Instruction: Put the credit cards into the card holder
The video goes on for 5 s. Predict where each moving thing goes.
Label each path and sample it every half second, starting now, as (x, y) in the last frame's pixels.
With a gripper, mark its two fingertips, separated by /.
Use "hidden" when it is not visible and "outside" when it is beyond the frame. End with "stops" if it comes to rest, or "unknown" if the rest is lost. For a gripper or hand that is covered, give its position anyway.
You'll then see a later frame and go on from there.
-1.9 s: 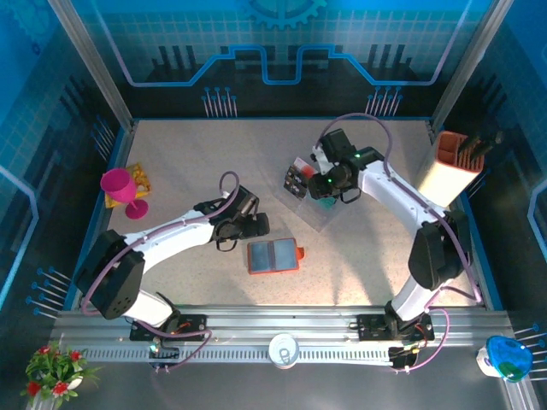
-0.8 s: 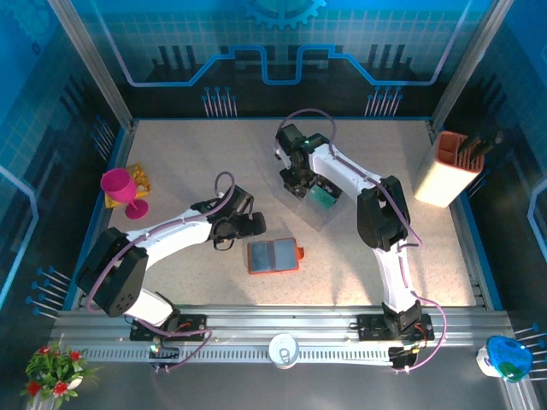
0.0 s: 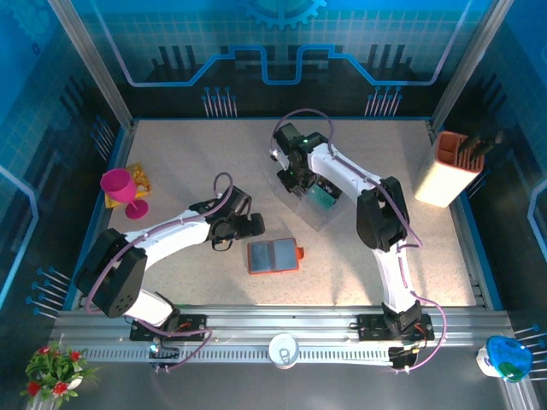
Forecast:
black credit card: (295, 186) (285, 175) (284, 199) (284, 226) (282, 243) (277, 246) (276, 247) (276, 249) (275, 252) (274, 254) (270, 255)
robot's left gripper: (229, 234)/(257, 228) (227, 235)/(255, 230) (225, 236)/(254, 232) (231, 247)/(261, 245) (227, 256)/(257, 256) (223, 258)/(253, 258) stops
robot's right gripper: (292, 185)/(292, 185) (284, 172)/(284, 172) (289, 194)/(289, 194) (293, 234)/(293, 234) (288, 241)/(288, 241) (283, 244)/(284, 244) (282, 245)/(282, 245) (281, 247)/(282, 247) (280, 249)/(280, 249) (282, 254)/(282, 254) (278, 256)/(278, 256)

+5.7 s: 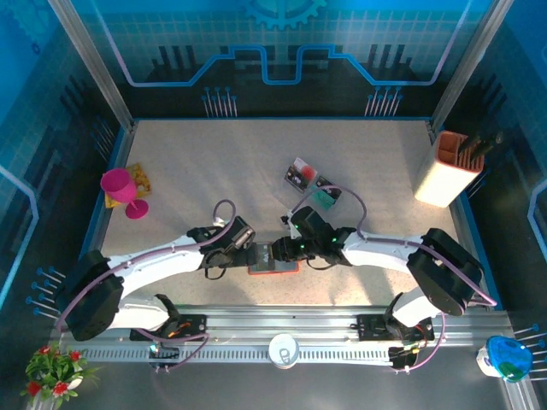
robot's left gripper: (219, 257)/(250, 255) (211, 261)/(241, 258) (212, 262)/(242, 260) (212, 262)/(242, 260) (212, 262)/(242, 260) (212, 262)/(242, 260) (212, 262)/(242, 260) (209, 247)/(240, 242) (226, 240)/(256, 237) (239, 248)/(269, 248) (240, 250)/(270, 251)
robot's right gripper: (273, 252)/(280, 252) (278, 256)/(278, 255) (270, 258)/(270, 257) (264, 258)/(265, 257) (269, 252)/(269, 251) (269, 257)/(270, 257) (268, 257)/(268, 257) (272, 245)/(273, 245) (291, 246)/(291, 246) (289, 247)/(290, 247) (284, 249)/(285, 249)

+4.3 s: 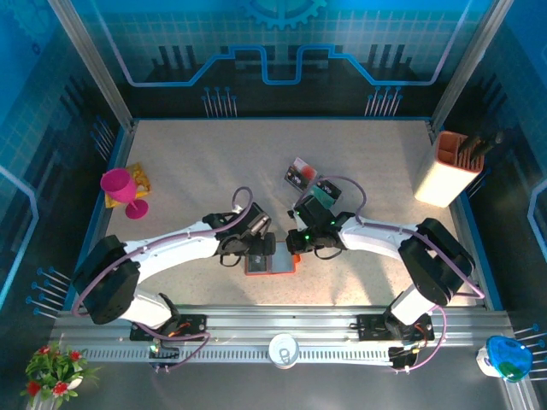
black credit card: (257, 258) (256, 258) (256, 258) (255, 260) (254, 260) (252, 260) (249, 260) stops
orange card holder with clear sleeves: (271, 258) (270, 258) (270, 258) (268, 259) (268, 259) (265, 259) (262, 260) stops
robot's left gripper: (237, 246)/(267, 246) (240, 248)/(270, 249) (240, 252)/(270, 253) (236, 256)/(266, 258) (236, 257)/(265, 258) (234, 257)/(264, 258) (231, 256)/(261, 257) (219, 243)/(249, 239) (207, 243)/(237, 237) (207, 242)/(237, 235) (212, 240)/(241, 233)
robot's right gripper: (290, 246)/(290, 246) (286, 250)/(287, 250) (283, 248)/(284, 248) (281, 247)/(286, 246) (279, 247)/(285, 247) (275, 249)/(281, 249) (271, 249)/(275, 250) (256, 246)/(268, 247) (241, 246)/(254, 247) (237, 249)/(250, 250) (255, 239)/(267, 240)

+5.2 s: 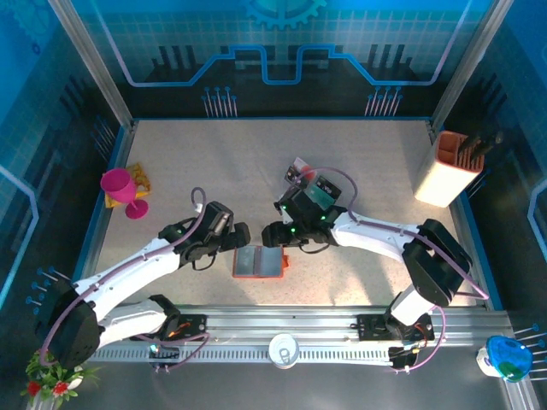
black credit card: (245, 261) (245, 261) (245, 260) (245, 260) (246, 261) (260, 256) stops
orange card holder with clear sleeves: (259, 261) (259, 261) (259, 262) (259, 262) (260, 262) (273, 255) stops
robot's left gripper: (213, 241)/(243, 234) (215, 243)/(245, 236) (216, 243)/(245, 237) (217, 243)/(246, 237) (217, 243)/(246, 237) (217, 243)/(247, 237) (222, 243)/(250, 237) stops
robot's right gripper: (265, 241)/(279, 240) (282, 254)/(289, 253) (302, 252)/(302, 252) (298, 250)/(312, 247) (291, 264)/(300, 262) (305, 250)/(306, 250) (309, 239)/(320, 239) (312, 187)/(324, 184) (318, 189)/(325, 185) (317, 193)/(324, 190) (318, 193)/(320, 192)

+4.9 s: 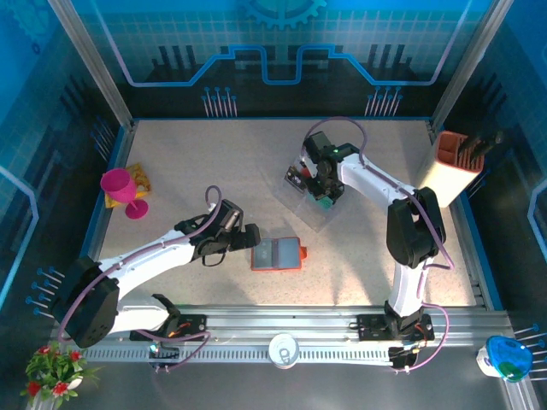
green credit card: (320, 197) (315, 196) (307, 189) (292, 218) (283, 239) (281, 240) (278, 242) (279, 245) (278, 249) stops
robot's left gripper: (225, 242)/(254, 236) (225, 242)/(254, 237) (225, 243)/(254, 239) (230, 249)/(260, 251) (229, 251)/(258, 255) (226, 253)/(255, 257) stops
robot's right gripper: (318, 193)/(321, 192) (314, 193)/(314, 192) (308, 183)/(308, 183) (297, 227)/(297, 227) (287, 234)/(287, 234) (287, 236)/(287, 236) (284, 238)/(284, 238) (286, 241)/(287, 241) (284, 245)/(284, 245) stops

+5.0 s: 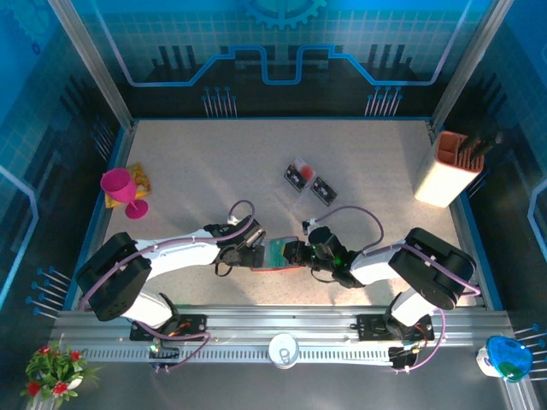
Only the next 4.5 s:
green credit card: (278, 253) (275, 253) (272, 254) (271, 254) (270, 254) (269, 254) (267, 254) (262, 255) stops
robot's left gripper: (225, 254)/(255, 258) (225, 254)/(255, 258) (225, 254)/(255, 257) (222, 245)/(252, 245) (213, 250)/(244, 248) (211, 255)/(242, 254) stops
robot's right gripper: (284, 249)/(284, 249) (281, 250)/(281, 250) (273, 249)/(281, 250) (278, 240)/(288, 239) (282, 242)/(285, 241) (275, 247)/(275, 247) (275, 250)/(275, 250) (266, 252)/(267, 251) (268, 248)/(269, 248) (272, 252)/(272, 251)

